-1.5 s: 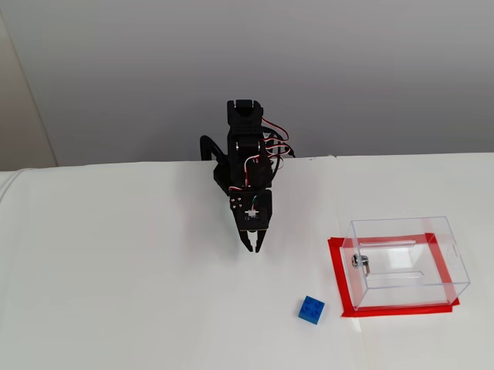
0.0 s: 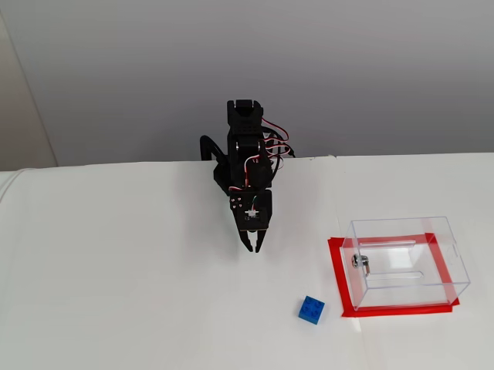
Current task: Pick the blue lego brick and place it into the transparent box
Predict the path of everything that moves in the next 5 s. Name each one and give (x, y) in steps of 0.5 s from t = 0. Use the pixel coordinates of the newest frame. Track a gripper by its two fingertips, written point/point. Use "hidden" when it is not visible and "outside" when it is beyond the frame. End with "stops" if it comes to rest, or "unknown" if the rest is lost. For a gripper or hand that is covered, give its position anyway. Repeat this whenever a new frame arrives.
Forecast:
gripper: (255, 249)/(254, 249) (255, 249)/(254, 249) (255, 249)/(254, 249) (255, 249)/(254, 249) (255, 249)/(254, 249) (255, 249)/(254, 249) (255, 249)/(254, 249) (255, 249)/(254, 249) (259, 248)/(259, 248) (270, 246)/(269, 246) (273, 240)/(273, 241)

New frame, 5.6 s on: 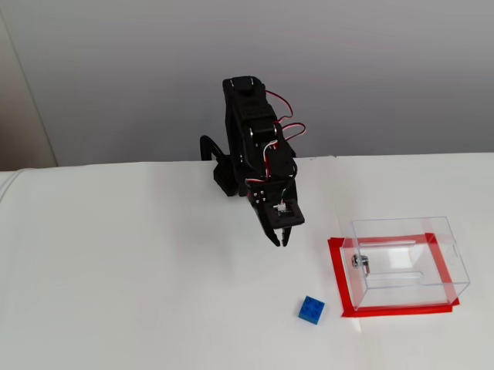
gripper: (281, 248)/(280, 248) (285, 264)/(284, 264) (282, 277)/(281, 278) (289, 289)/(280, 298) (303, 294)/(295, 304) (308, 301)/(300, 312) (315, 301)/(305, 316) (318, 300)/(307, 317) (317, 299)/(307, 316) (315, 300)/(304, 317) (315, 302)/(308, 314)

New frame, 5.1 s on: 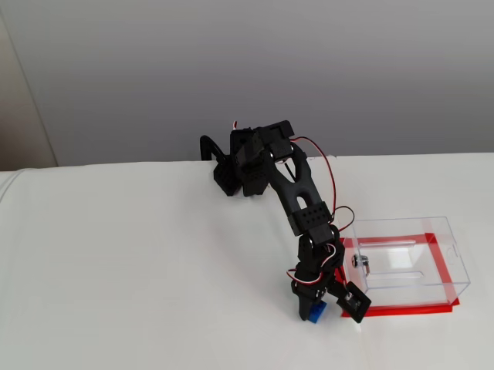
blue lego brick: (314, 310) (318, 312) (333, 295) (351, 277) (379, 254) (414, 225) (427, 227) (427, 227) (414, 264) (404, 289) (403, 289)
gripper: (315, 302)/(309, 312) (318, 305)/(312, 314) (331, 302)/(325, 311) (345, 280)/(338, 288) (376, 259)/(372, 267) (412, 227)/(412, 235) (425, 229)/(425, 238) (425, 229)/(425, 239) (425, 229)/(426, 246) (425, 229)/(426, 246) (423, 221)/(423, 222)

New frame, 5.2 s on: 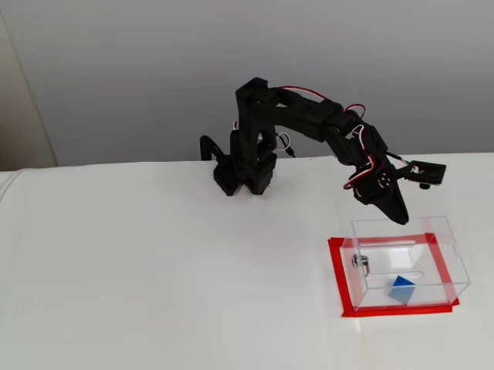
gripper: (407, 224)/(407, 224) (340, 220)/(340, 220) (283, 218)/(282, 218) (266, 233)/(266, 233) (255, 247)/(255, 247) stops

